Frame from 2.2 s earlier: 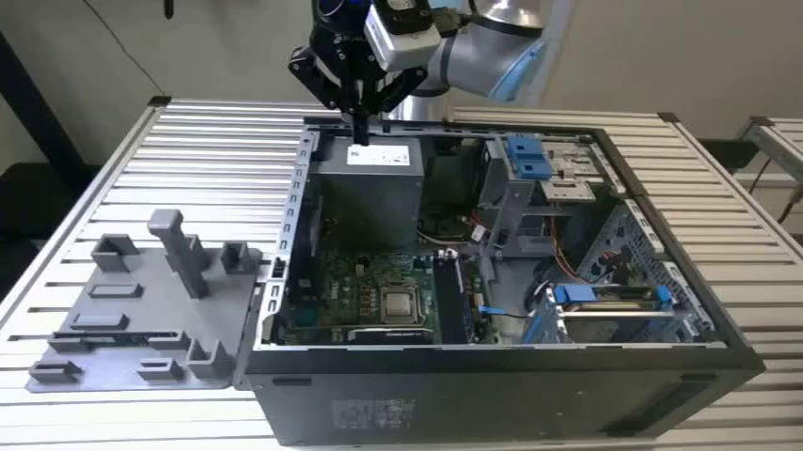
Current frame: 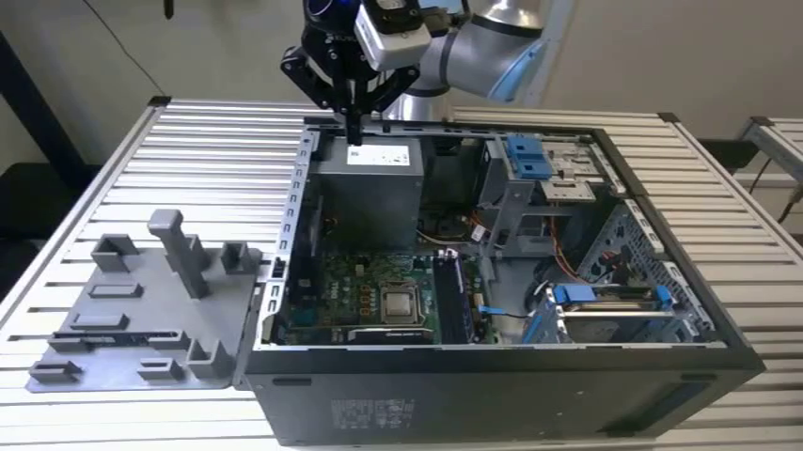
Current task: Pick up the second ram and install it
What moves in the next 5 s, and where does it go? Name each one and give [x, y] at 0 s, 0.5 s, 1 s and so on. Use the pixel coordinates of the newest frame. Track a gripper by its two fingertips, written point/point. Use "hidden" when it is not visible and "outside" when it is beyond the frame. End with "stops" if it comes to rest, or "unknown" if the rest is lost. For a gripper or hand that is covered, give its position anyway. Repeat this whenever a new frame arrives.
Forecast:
gripper: [354, 138]/[354, 138] [350, 138]/[349, 138] [340, 138]/[340, 138] [331, 138]/[331, 138] [318, 138]/[318, 138] [302, 138]/[301, 138] [285, 138]/[284, 138] [270, 139]/[270, 139] [256, 141]/[255, 141] [241, 143]/[240, 143] [223, 143]/[222, 143]

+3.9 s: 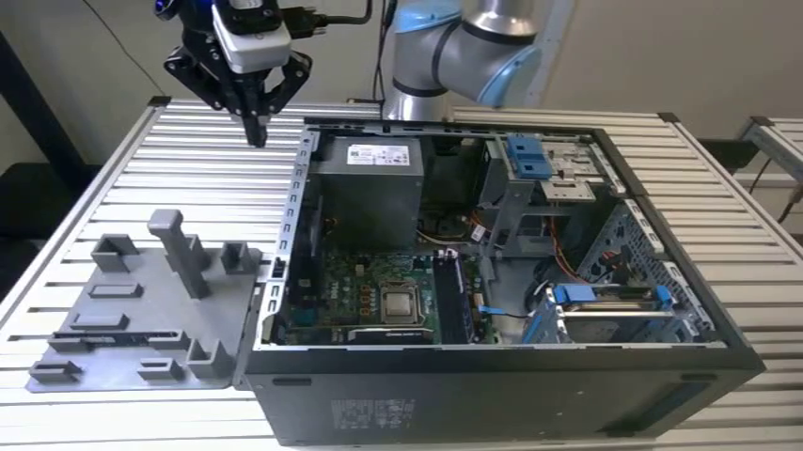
gripper: [259, 141]/[258, 141] [244, 142]/[243, 142] [227, 143]/[226, 143] [207, 144]/[207, 144] [188, 144]/[187, 144] [176, 144]/[175, 144] [168, 145]/[167, 145] [157, 145]/[156, 145] [140, 145]/[139, 145] [120, 145]/[120, 145] [103, 145]/[102, 145]

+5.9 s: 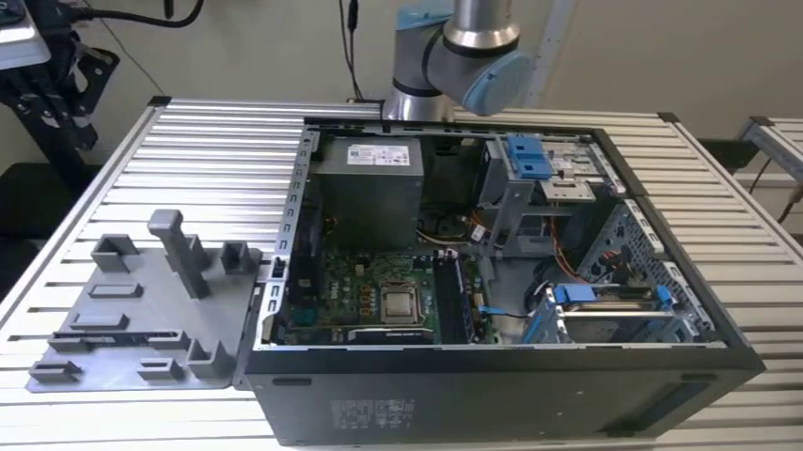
gripper: [87, 145]/[86, 145] [85, 146]/[85, 146] [80, 153]/[80, 153] [73, 164]/[72, 164] [64, 177]/[63, 177] [53, 191]/[52, 191] [43, 205]/[42, 205] [37, 213]/[36, 213] stops

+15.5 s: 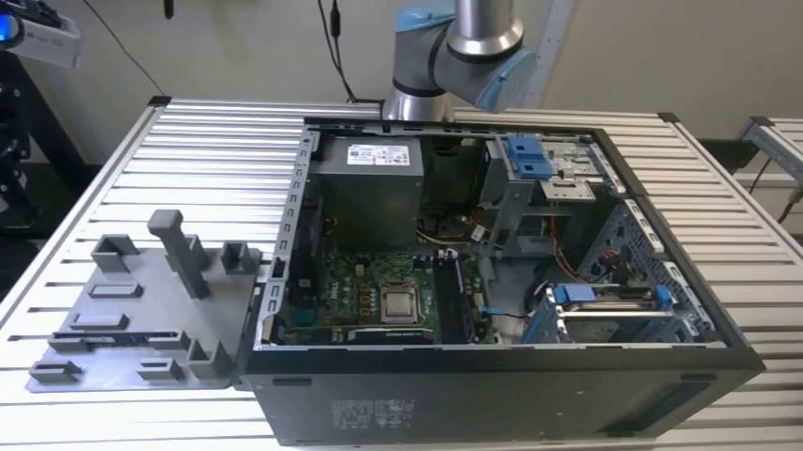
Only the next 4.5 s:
gripper: [27, 221]/[24, 225] [32, 213]/[19, 233] [36, 206]/[14, 239] [36, 206]/[14, 239] [37, 207]/[15, 239] [41, 206]/[20, 239] [46, 207]/[26, 240] [49, 211]/[29, 244] stops

